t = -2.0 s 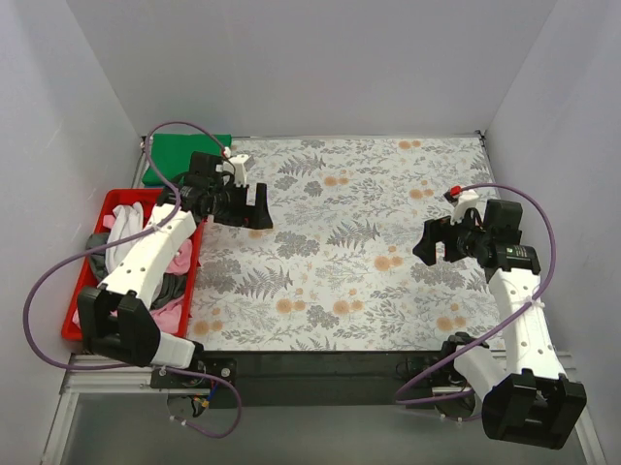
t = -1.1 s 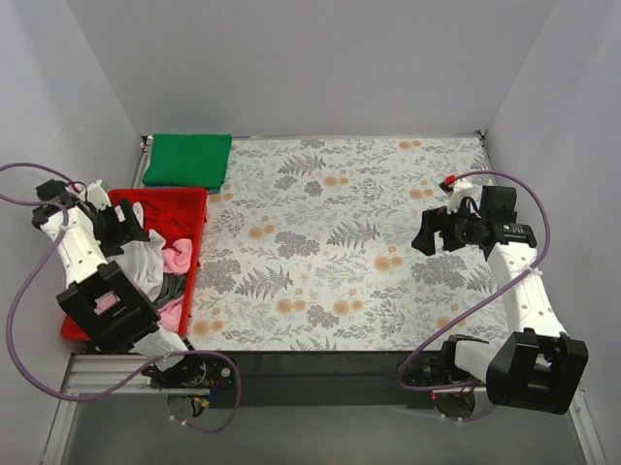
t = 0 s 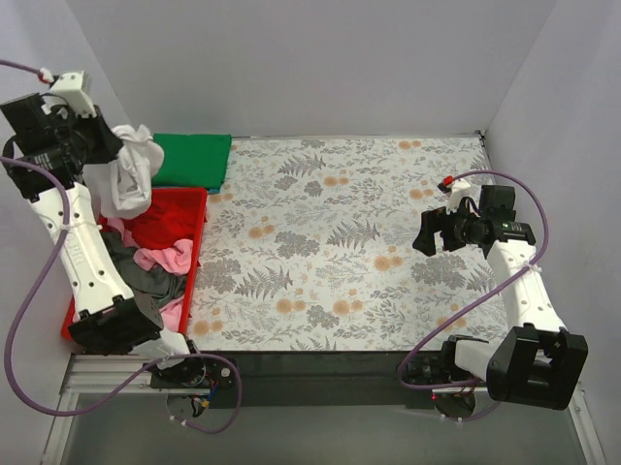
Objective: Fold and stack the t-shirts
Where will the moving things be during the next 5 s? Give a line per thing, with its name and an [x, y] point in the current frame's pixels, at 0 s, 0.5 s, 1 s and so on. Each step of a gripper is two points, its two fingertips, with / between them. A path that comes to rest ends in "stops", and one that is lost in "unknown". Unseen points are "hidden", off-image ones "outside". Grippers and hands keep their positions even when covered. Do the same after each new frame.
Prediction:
white t-shirt: [122, 176] [325, 215] [375, 233] [376, 235] [375, 236] [364, 244] [364, 269] stops
robot's left gripper: [121, 140]/[124, 140] [262, 124]/[279, 135] [285, 220]/[302, 230] [320, 255]/[338, 261] [339, 246]/[348, 248] [306, 240]/[308, 241] [278, 229]/[293, 236] [265, 207]/[278, 211] [265, 199]/[282, 205] [268, 202]/[285, 208] [280, 204]/[286, 207]
robot's right gripper: [414, 244]/[439, 234] [415, 241]/[440, 229] [422, 245]/[446, 232] [427, 227]/[451, 221] [428, 222]/[438, 221] [449, 228]/[449, 228] [450, 283]/[453, 281] [446, 234]/[455, 228] [435, 228]/[446, 221] [436, 236]/[446, 228] [436, 234]/[443, 228]

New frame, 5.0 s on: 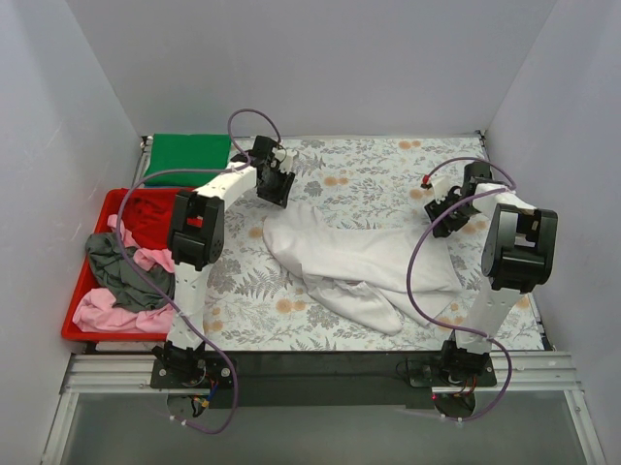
white t-shirt: [361, 267] [368, 241] [381, 164] [401, 148] [389, 155] [368, 147] [338, 210] [347, 276] [347, 260] [348, 251] [349, 260]
robot's left gripper: [278, 204]/[287, 207] [276, 177]/[277, 178] [248, 70]/[250, 70] [318, 101]/[320, 102] [277, 74]/[279, 75] [175, 94]/[179, 95] [116, 117]/[121, 118] [237, 170]/[239, 171] [262, 162]/[264, 162] [265, 159]/[267, 160] [271, 193]/[273, 194]
robot's right gripper: [435, 235]/[444, 228] [441, 204]/[441, 204] [485, 101]/[485, 101] [505, 71]/[505, 71] [511, 62]/[511, 62] [547, 92]/[547, 92] [555, 106]/[555, 106] [458, 172]/[458, 172] [438, 184]/[438, 184] [438, 168]/[438, 168] [435, 178]/[435, 178]

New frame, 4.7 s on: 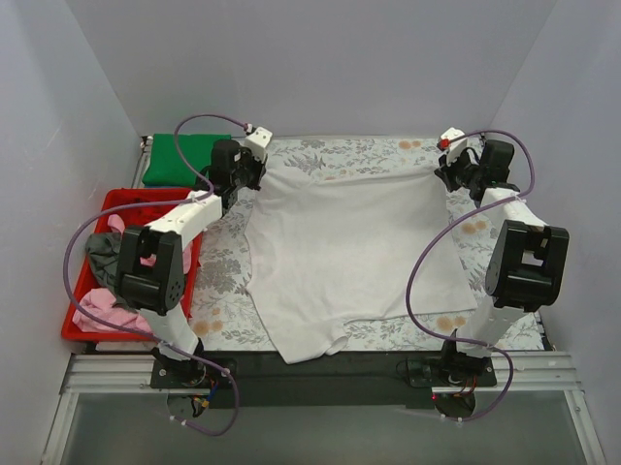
white t-shirt: [348, 253] [349, 266] [349, 276] stops
robot's left gripper: [265, 170]/[267, 170] [275, 212]/[276, 213] [271, 248]/[273, 249] [278, 237]/[286, 246] [295, 226]/[304, 232] [310, 259]/[317, 264] [305, 248]/[311, 255] [299, 232]/[306, 238] [296, 232]/[304, 238] [293, 230]/[301, 236] [291, 230]/[299, 235]
robot's right gripper: [436, 171]/[436, 171] [437, 184]/[437, 184] [437, 204]/[437, 204] [443, 207]/[452, 195] [427, 206]/[433, 200] [427, 192]/[434, 187] [408, 201]/[413, 196] [418, 207]/[428, 198] [426, 202]/[437, 196] [427, 206]/[432, 204] [438, 205]/[438, 205]

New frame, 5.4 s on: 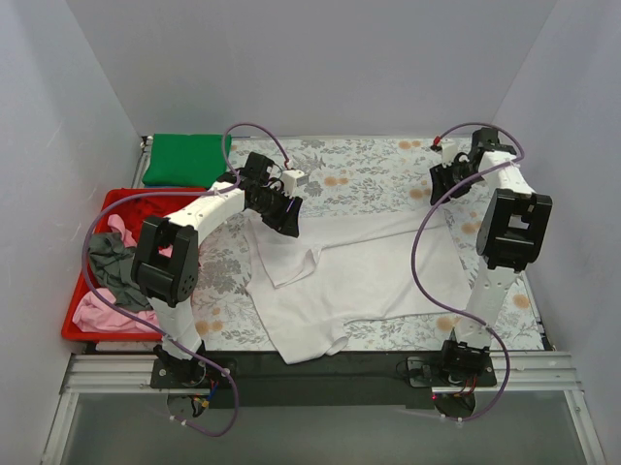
white t-shirt: [348, 276] [348, 276] [348, 276] [348, 276] [348, 276] [348, 276] [348, 269] [344, 232] stops
robot's left gripper: [291, 230]/[299, 235] [291, 230]/[299, 235] [291, 230]/[299, 235] [289, 237]/[297, 242] [307, 248]/[314, 255] [312, 275]/[318, 281] [267, 235]/[278, 239] [260, 213]/[271, 216] [258, 184]/[272, 190] [268, 258]/[274, 273] [267, 259]/[273, 273]
robot's right gripper: [432, 204]/[442, 199] [426, 206]/[433, 204] [430, 208]/[430, 208] [441, 227]/[441, 227] [448, 224]/[453, 220] [437, 217]/[442, 213] [429, 224]/[434, 220] [430, 212]/[437, 208] [428, 184]/[444, 173] [426, 262]/[432, 251] [436, 274]/[442, 261]

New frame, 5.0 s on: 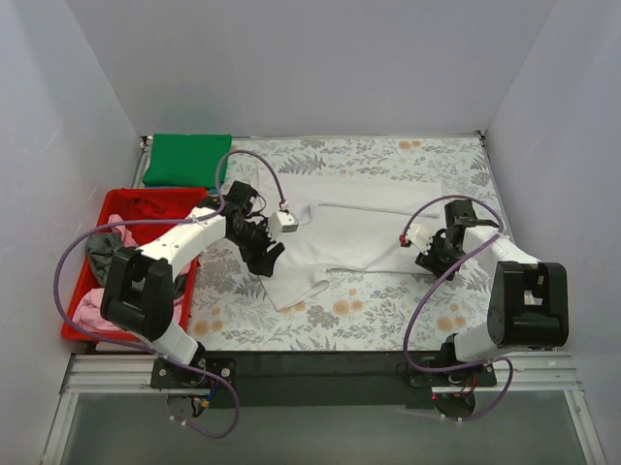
robot's left gripper: [266, 261]/[272, 275] [271, 281]/[277, 297] [272, 274]/[277, 288] [272, 296]/[272, 298] [270, 264]/[270, 266] [273, 235]/[273, 236] [275, 221]/[276, 223] [272, 219]/[273, 221] [269, 210]/[272, 217] [270, 226]/[280, 231] [266, 239]/[278, 240]
robot's right gripper: [439, 277]/[444, 265] [443, 269]/[443, 268] [443, 268]/[443, 268] [443, 274]/[443, 274] [447, 262]/[447, 262] [444, 245]/[444, 245] [443, 238]/[443, 238] [442, 236]/[442, 236] [441, 232]/[444, 224] [439, 226]/[443, 222] [425, 228]/[429, 225]

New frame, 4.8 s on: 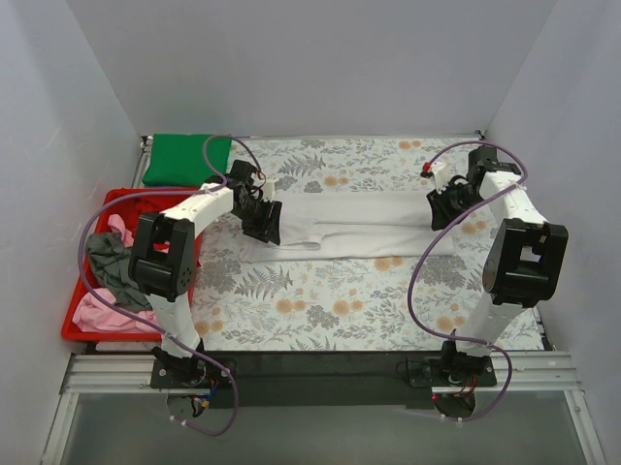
robot's left gripper: [268, 241]/[279, 243] [263, 241]/[275, 241] [259, 245]/[271, 244] [264, 245]/[274, 244] [266, 244]/[275, 243] [266, 242]/[274, 241] [264, 237]/[273, 236] [258, 233]/[266, 232] [263, 245]/[271, 243] [268, 239]/[270, 238] [273, 210]/[275, 209]
robot's right gripper: [433, 229]/[437, 225] [391, 235]/[397, 231] [324, 241]/[333, 236] [314, 245]/[324, 242] [315, 247]/[321, 245] [313, 246]/[321, 244] [312, 246]/[320, 244] [311, 246]/[319, 245] [314, 246]/[314, 246] [314, 246]/[314, 246] [312, 228]/[314, 228]

